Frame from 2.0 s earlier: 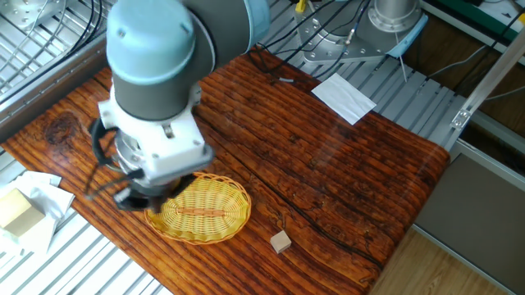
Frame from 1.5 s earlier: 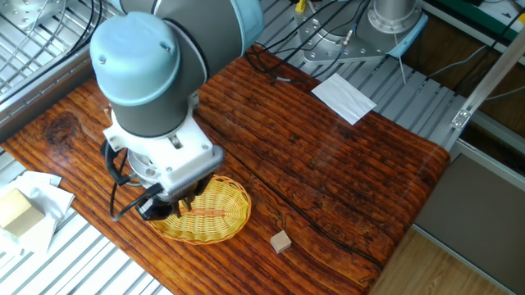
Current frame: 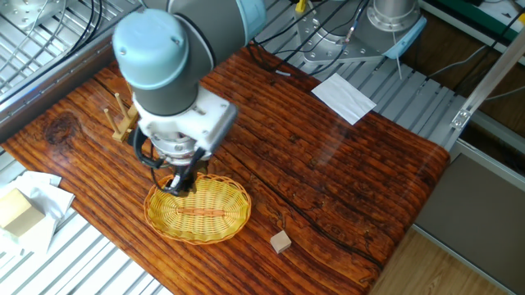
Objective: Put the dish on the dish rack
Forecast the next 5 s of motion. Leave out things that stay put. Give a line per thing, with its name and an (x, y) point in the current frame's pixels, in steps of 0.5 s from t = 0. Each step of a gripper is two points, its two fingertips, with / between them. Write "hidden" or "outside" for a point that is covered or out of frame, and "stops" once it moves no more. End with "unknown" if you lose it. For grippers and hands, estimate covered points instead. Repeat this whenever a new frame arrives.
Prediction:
yellow wicker dish: (198, 208) (198, 208) (198, 208) (198, 208) (198, 208) (193, 209) (189, 210) (183, 203) (166, 189) (156, 177) (165, 169)
gripper: (204, 172)/(192, 189) (205, 172)/(195, 190) (208, 172)/(200, 188) (211, 165)/(203, 181) (208, 168)/(200, 184) (206, 174)/(202, 182) (207, 180)/(206, 180) (202, 169)/(202, 169) (185, 153)/(184, 153) (171, 139)/(170, 139) (180, 127)/(180, 128)

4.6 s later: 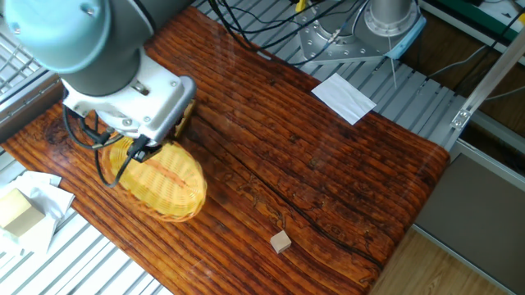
yellow wicker dish: (156, 175) (164, 165) (162, 149) (160, 136) (157, 122) (153, 112) (137, 104) (126, 97) (124, 91) (127, 88) (136, 87)
gripper: (171, 137)/(171, 138) (180, 124)/(179, 125) (171, 108)/(170, 109) (162, 95)/(161, 96) (163, 82)/(163, 82) (160, 71)/(160, 71) (142, 63)/(142, 64) (129, 55)/(129, 56) (123, 48)/(123, 49) (130, 49)/(130, 49) (136, 47)/(136, 48)

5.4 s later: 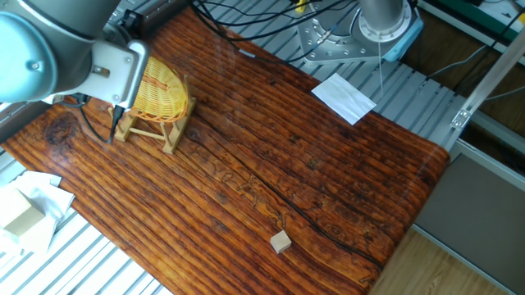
yellow wicker dish: (143, 86) (146, 86) (149, 86) (148, 85) (147, 81) (146, 75) (148, 70) (154, 63) (155, 58) (153, 53) (152, 51)
gripper: (141, 49)/(141, 50) (146, 54)/(145, 54) (147, 52)/(147, 53) (147, 49)/(147, 50) (142, 44)/(142, 45) (140, 35)/(140, 36) (142, 26)/(142, 26) (148, 21)/(148, 21) (150, 16)/(150, 16) (143, 12)/(143, 13) (136, 13)/(136, 13)

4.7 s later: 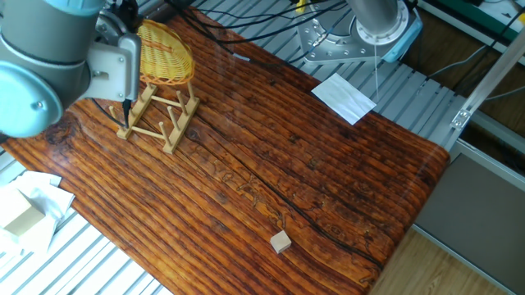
yellow wicker dish: (153, 52) (152, 51) (155, 53) (159, 55) (162, 52) (162, 52) (162, 53) (162, 55) (161, 57) (162, 58) (163, 61)
gripper: (139, 12)/(139, 13) (136, 13)/(136, 14) (140, 16)/(140, 17) (145, 18)/(145, 18) (148, 15)/(148, 15) (148, 14)/(148, 15) (148, 16)/(148, 16) (147, 18)/(147, 19) (147, 22)/(147, 23) (147, 25)/(147, 26) (149, 30)/(149, 31)

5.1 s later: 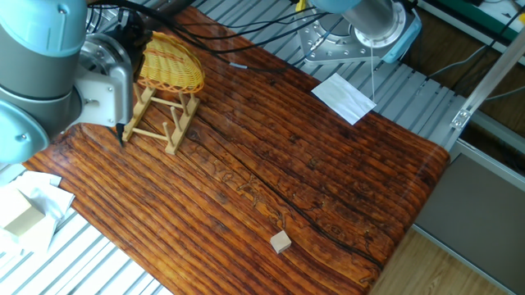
yellow wicker dish: (163, 61) (164, 62) (166, 62) (168, 62) (172, 61) (172, 62) (168, 66) (162, 73) (162, 75) (161, 77) (163, 83)
wooden dish rack: (156, 114) (156, 114) (157, 114) (157, 112) (162, 105) (161, 106) (160, 109) (160, 113) stops
gripper: (149, 31)/(149, 32) (149, 34)/(149, 35) (150, 38)/(150, 39) (151, 40)/(151, 42) (153, 42)/(153, 47) (153, 42)/(153, 47) (153, 40)/(153, 51) (155, 42)/(155, 55) (155, 44)/(155, 53) (155, 45)/(155, 60) (156, 47)/(155, 68)

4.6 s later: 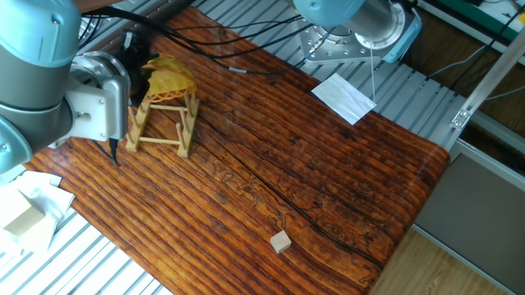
yellow wicker dish: (161, 78) (163, 85) (165, 92) (167, 98) (167, 98) (167, 98) hidden hidden hidden hidden (167, 98)
gripper: (155, 45)/(155, 60) (156, 47)/(155, 68) (158, 54)/(156, 76) (160, 61)/(158, 84) (161, 60)/(159, 80) (176, 74)/(173, 80) (200, 93)/(200, 93) (206, 142)/(206, 143) (201, 159)/(200, 159) (201, 166)/(201, 166) (192, 172)/(191, 172)

